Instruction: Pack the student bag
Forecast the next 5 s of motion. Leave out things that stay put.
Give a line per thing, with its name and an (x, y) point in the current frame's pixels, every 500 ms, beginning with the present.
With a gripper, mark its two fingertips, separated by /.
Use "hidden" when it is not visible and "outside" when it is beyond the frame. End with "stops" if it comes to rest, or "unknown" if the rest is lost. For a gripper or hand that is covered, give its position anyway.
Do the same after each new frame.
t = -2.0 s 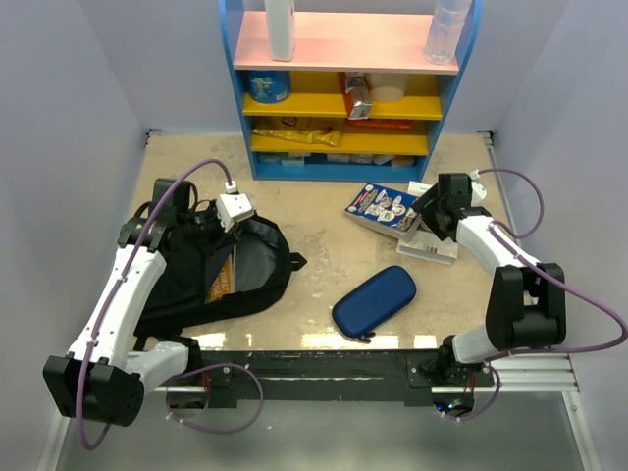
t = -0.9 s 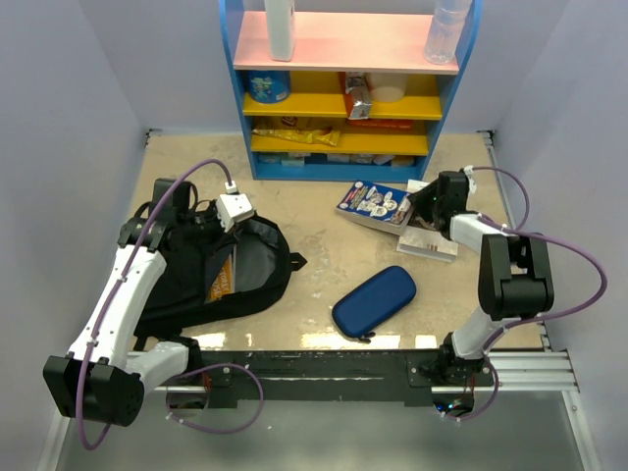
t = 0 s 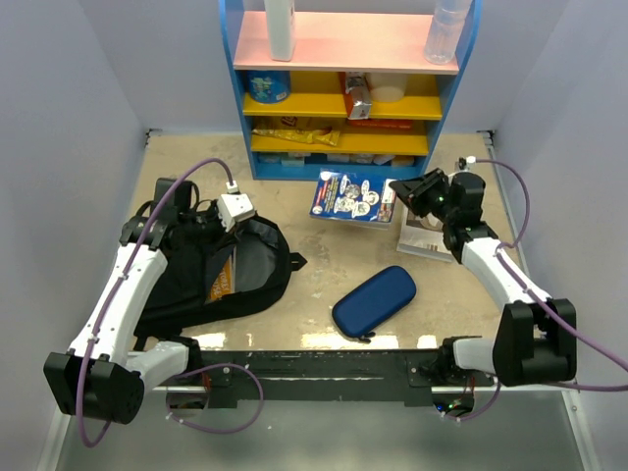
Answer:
blue illustrated book: (353, 198) (309, 244) (273, 252) (241, 263) (214, 277) stops
blue pencil case: (374, 301) (374, 301) (374, 301) (374, 301) (374, 301) (374, 301) (373, 300) (370, 295) (361, 286) (348, 262) (297, 240)
right gripper: (390, 184)/(394, 189) (338, 219)/(343, 224) (296, 223)/(301, 228) (267, 234)/(271, 241) (252, 247)/(258, 256) (328, 251)/(352, 259) (374, 289)/(396, 306) (371, 283)/(391, 301) (360, 265)/(378, 285) (358, 245)/(372, 262) (310, 222)/(321, 239)

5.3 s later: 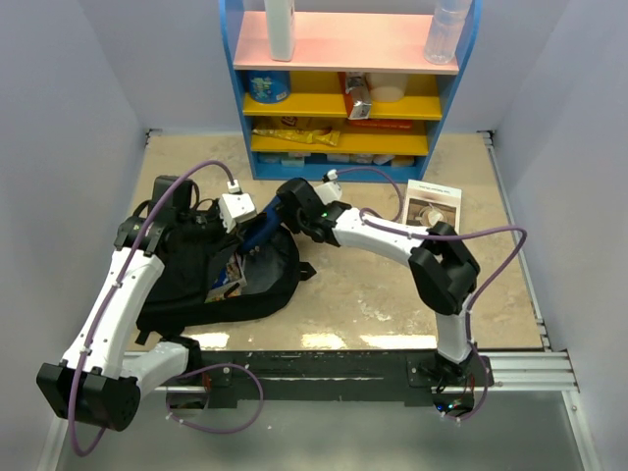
black backpack: (215, 270) (215, 270) (218, 271) (228, 276) (232, 279) (232, 279) (232, 279) (232, 279) (232, 279) (226, 269) (227, 266)
blue illustrated book: (212, 274) (213, 270) (216, 271) (224, 277) (228, 281) (228, 281) (228, 281) (228, 281) (228, 281) (232, 270) (234, 265)
blue pencil case: (261, 226) (262, 220) (272, 230) (302, 261) (321, 270) (333, 279) (332, 281) (331, 280) (329, 272) (323, 293) (311, 286)
orange book: (216, 282) (216, 282) (218, 284) (224, 291) (228, 293) (228, 293) (228, 293) (228, 293) (228, 293) (233, 283) (234, 279)
left gripper: (237, 233)/(240, 229) (237, 233)/(240, 229) (237, 234)/(241, 230) (239, 236)/(243, 232) (239, 234)/(243, 230) (238, 233)/(242, 229) (238, 233)/(242, 229) (238, 233)/(242, 229) (238, 231)/(242, 227) (236, 217)/(240, 213) (241, 223)/(245, 219)
right gripper: (275, 208)/(286, 225) (263, 205)/(275, 223) (263, 214)/(277, 233) (290, 249)/(311, 264) (312, 265)/(335, 275) (332, 284)/(352, 290) (332, 296)/(350, 301) (328, 295)/(344, 300) (332, 284)/(344, 290) (331, 303)/(342, 309) (318, 291)/(329, 299)

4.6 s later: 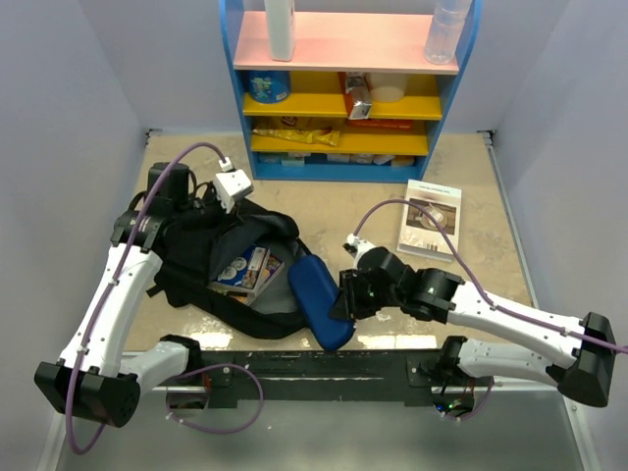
blue pencil case: (321, 302) (308, 280) (311, 278) (306, 262) (302, 251) (305, 261) (305, 276) (300, 278) stops
left gripper: (235, 212)/(239, 208) (243, 227)/(247, 223) (244, 233)/(248, 229) (242, 236)/(246, 232) (239, 239)/(243, 236) (242, 242)/(246, 238) stops
right gripper: (331, 312)/(341, 317) (314, 284)/(324, 293) (295, 276)/(307, 290) (272, 282)/(283, 295) (256, 283)/(268, 294) (274, 259)/(302, 242) (297, 246)/(337, 211) (328, 278)/(339, 291) (327, 314)/(336, 327) (323, 307)/(330, 317) (323, 306)/(329, 317)

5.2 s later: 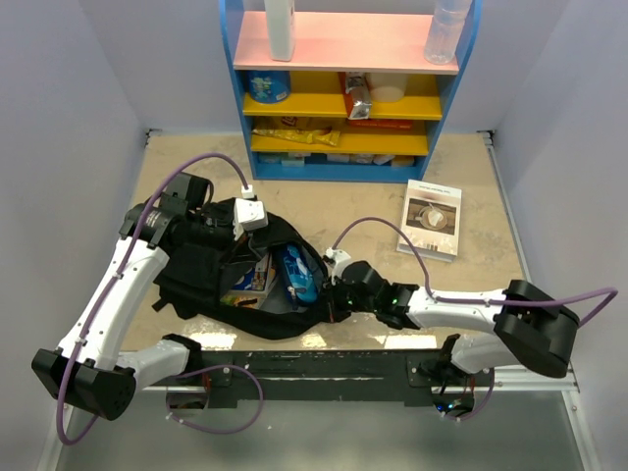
blue pencil case: (298, 272) (297, 264) (294, 254) hidden hidden hidden hidden hidden hidden hidden hidden
left gripper: (245, 240)/(249, 236) (245, 240)/(249, 236) (246, 242)/(250, 239) (249, 246)/(253, 242) (251, 248)/(255, 244) (251, 246)/(255, 242) (251, 248)/(255, 244) stops
right gripper: (323, 306)/(329, 317) (320, 303)/(326, 313) (317, 281)/(323, 291) (305, 255)/(310, 265) (295, 242)/(301, 252) (291, 246)/(297, 256) (285, 241)/(291, 251) (319, 227)/(330, 257) (371, 238)/(394, 278) (390, 238)/(407, 274) (398, 236)/(410, 268)

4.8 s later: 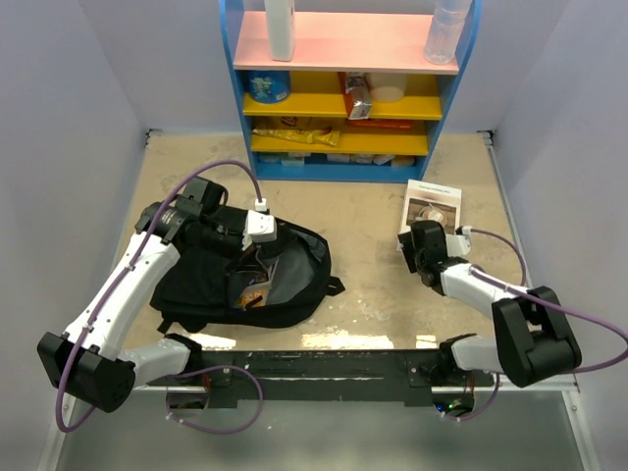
white book with coffee cup cover: (430, 220) (431, 219) (432, 216) (418, 223) (417, 224) (417, 224) (408, 225) (383, 230) (371, 229) (369, 223) (369, 222)
right gripper: (398, 236)/(411, 270) (396, 236)/(408, 265) (396, 236)/(407, 262) (364, 254)/(383, 270) (372, 235)/(394, 256) (408, 219)/(427, 244) (423, 218)/(440, 243) (391, 243)/(409, 263) (383, 237)/(400, 255) (397, 202)/(412, 221) (398, 199)/(414, 219)

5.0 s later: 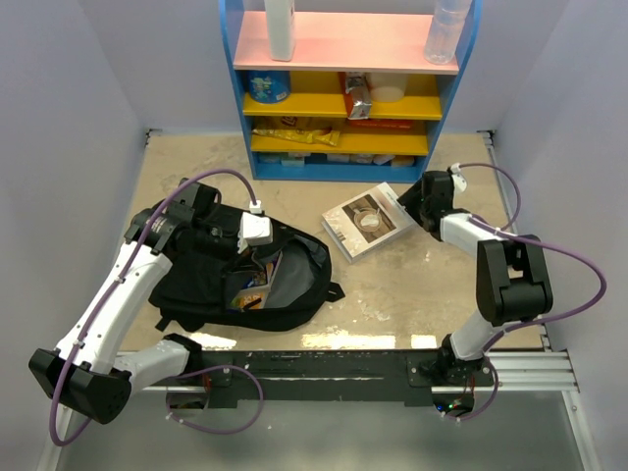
white book with coffee cup cover: (369, 222) (369, 222) (359, 227) (360, 230) (360, 230) (353, 220) (362, 236) (368, 234) (366, 213) (340, 235) (317, 247)
left gripper: (247, 255)/(251, 251) (247, 255)/(251, 251) (247, 255)/(251, 251) (247, 255)/(251, 251) (247, 255)/(251, 251) (247, 255)/(251, 251) (251, 248)/(255, 244) (252, 243)/(256, 239) (253, 241)/(256, 237) (255, 228)/(259, 224) (260, 221)/(264, 217)
right gripper: (397, 199)/(414, 219) (401, 197)/(414, 214) (390, 227)/(406, 246) (390, 215)/(408, 236) (388, 202)/(403, 222) (393, 205)/(402, 217) (403, 214)/(410, 223) (410, 206)/(414, 214) (410, 180)/(415, 188) (387, 199)/(392, 206) (363, 211)/(369, 218)

